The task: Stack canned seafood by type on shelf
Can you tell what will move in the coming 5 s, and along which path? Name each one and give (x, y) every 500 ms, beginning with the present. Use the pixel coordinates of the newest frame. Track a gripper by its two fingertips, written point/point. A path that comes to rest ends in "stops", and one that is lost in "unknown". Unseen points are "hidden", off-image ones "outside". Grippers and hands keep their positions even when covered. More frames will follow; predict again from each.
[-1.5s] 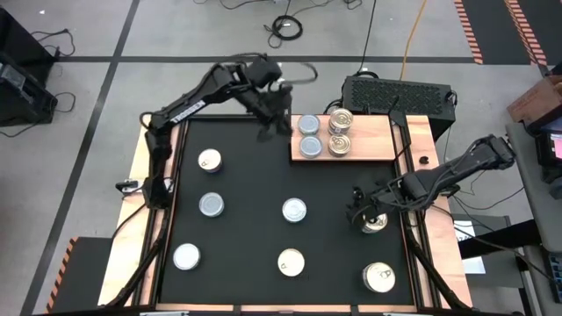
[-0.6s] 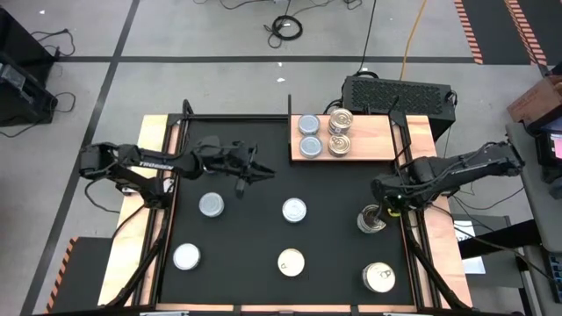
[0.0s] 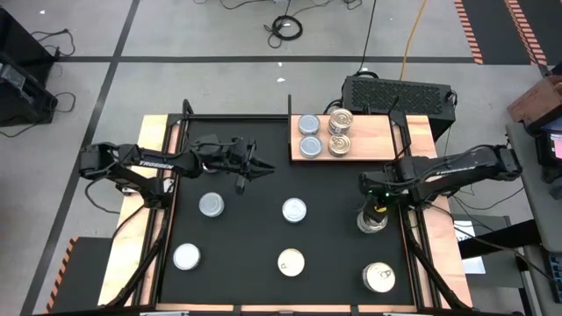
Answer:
gold pull-tab can: (372, 219) (364, 215) (355, 210) (349, 198) (349, 189) stops
silver can: (370, 221) (361, 217) (353, 212) (347, 201) (348, 192) stops
right gripper: (365, 217)/(375, 224) (357, 212)/(367, 219) (349, 207)/(359, 214) (344, 195)/(354, 202) (344, 185)/(354, 193) (347, 181)/(355, 188) (347, 181)/(355, 188) (347, 182)/(355, 191) (354, 178)/(357, 192) stops

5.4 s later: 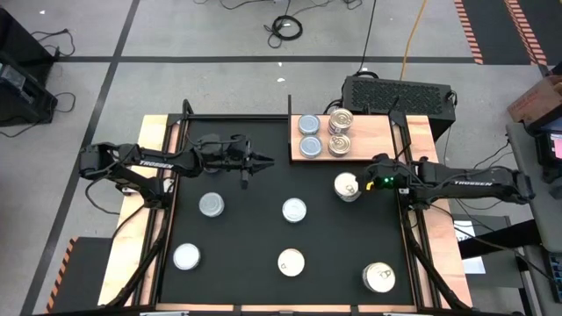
left gripper: (274, 159)/(274, 163) (275, 163)/(275, 167) (276, 168)/(275, 171) (283, 173)/(284, 181) (300, 180)/(306, 200) (317, 187)/(328, 219) (326, 184)/(334, 214) (336, 180)/(340, 209) (342, 177)/(345, 204) (343, 176)/(348, 199) (345, 175)/(349, 199)

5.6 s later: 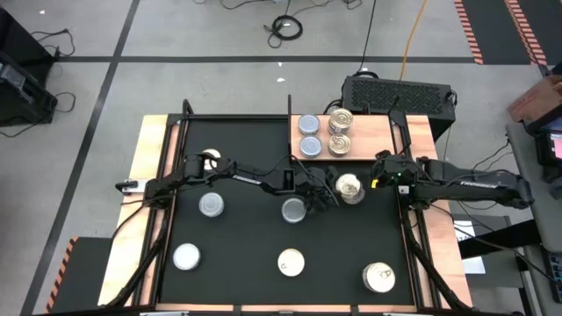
gold pull-tab can: (349, 186) (356, 176) (362, 167) (368, 157) (366, 148) (364, 145) (364, 147) (364, 150) (362, 150) (361, 149) (362, 144)
left gripper: (347, 175)/(350, 198) (352, 165)/(357, 189) (357, 155)/(364, 179) (360, 146)/(369, 169) (358, 137)/(368, 160) (357, 134)/(367, 157) (357, 134)/(367, 158) (357, 134)/(367, 160) (332, 128)/(336, 148) (298, 124)/(298, 138) (281, 132)/(280, 143)
right gripper: (365, 174)/(367, 186) (368, 163)/(369, 179) (372, 152)/(371, 172) (374, 143)/(373, 166) (374, 141)/(374, 165) (374, 140)/(374, 164) (374, 144)/(374, 166) (373, 149)/(373, 169) (361, 161)/(364, 176) (351, 170)/(356, 182) (350, 167)/(355, 178)

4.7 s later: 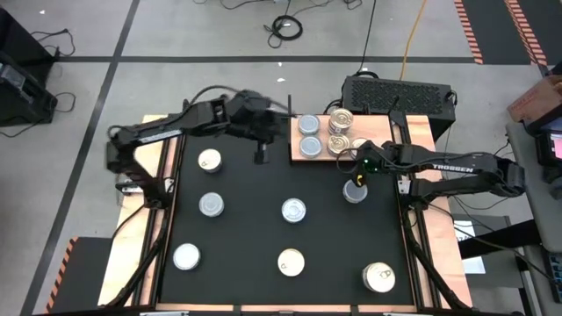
gold pull-tab can: (361, 148) (362, 141) (363, 134) (365, 130) (367, 127) stops
left gripper: (286, 123)/(285, 136) (278, 138)/(277, 147) (270, 154)/(269, 158) (267, 160)/(266, 163) (268, 161)/(266, 163) (267, 170)/(265, 173) (265, 193)/(264, 196) (245, 162)/(244, 175) (230, 145)/(225, 165) (231, 149)/(222, 170) (230, 153)/(221, 172)
right gripper: (350, 173)/(356, 183) (349, 164)/(355, 174) (348, 155)/(353, 165) (345, 149)/(350, 160) (344, 146)/(350, 156) (345, 144)/(350, 154) (343, 153)/(348, 164) (339, 170)/(344, 183) (336, 176)/(341, 198) (334, 181)/(341, 208) (334, 181)/(341, 209)

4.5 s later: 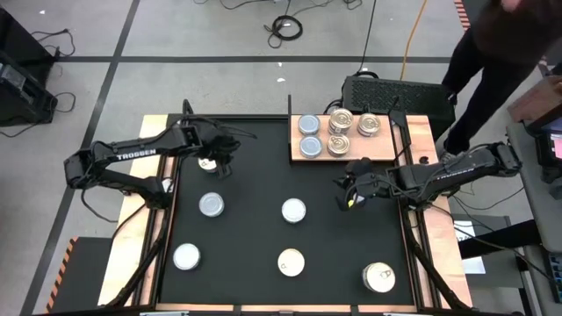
pull-tab can with purple label: (210, 161) hidden hidden hidden (210, 160) (210, 158) (212, 157) (235, 157) (256, 162) (280, 169) (306, 169)
left gripper: (231, 149)/(222, 170) (230, 153)/(221, 172) (226, 155)/(218, 174) (210, 157)/(221, 166) (202, 157)/(223, 161) (200, 156)/(222, 159) (202, 154)/(225, 159) (226, 152)/(246, 163) (248, 154)/(265, 171) (270, 161)/(287, 179) (295, 160)/(312, 180)
right gripper: (334, 181)/(341, 208) (334, 181)/(341, 209) (334, 182)/(342, 209) (334, 182)/(342, 209) (334, 183)/(340, 210) (334, 183)/(340, 211) (334, 183)/(340, 211) (334, 183)/(340, 211) (335, 183)/(342, 211) (341, 180)/(347, 206) (349, 172)/(354, 198)

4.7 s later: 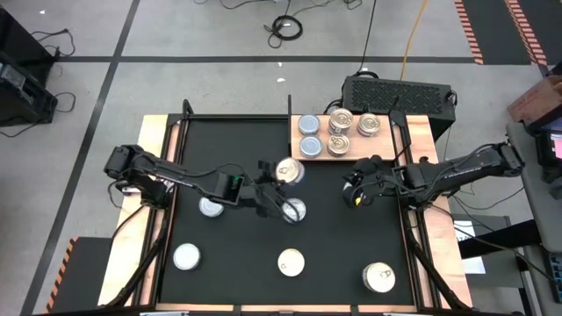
pull-tab can with purple label: (290, 171) (317, 167) (344, 163) (366, 157) (367, 145) (368, 141) (364, 138) (363, 138) (364, 146) (364, 150) (364, 152)
left gripper: (278, 163)/(296, 183) (307, 158)/(322, 179) (335, 153)/(348, 174) (358, 147)/(369, 169) (358, 136)/(367, 156) (358, 133)/(368, 154) (355, 130)/(364, 151) (353, 130)/(363, 152) (353, 131)/(362, 157) (354, 134)/(364, 163) (325, 126)/(330, 150)
right gripper: (343, 178)/(349, 205) (353, 167)/(357, 194) (362, 156)/(366, 184) (370, 147)/(373, 176) (371, 145)/(374, 175) (371, 144)/(374, 174) (371, 144)/(374, 174) (371, 144)/(374, 174) (371, 145)/(373, 175) (369, 161)/(375, 186) (359, 168)/(365, 189)

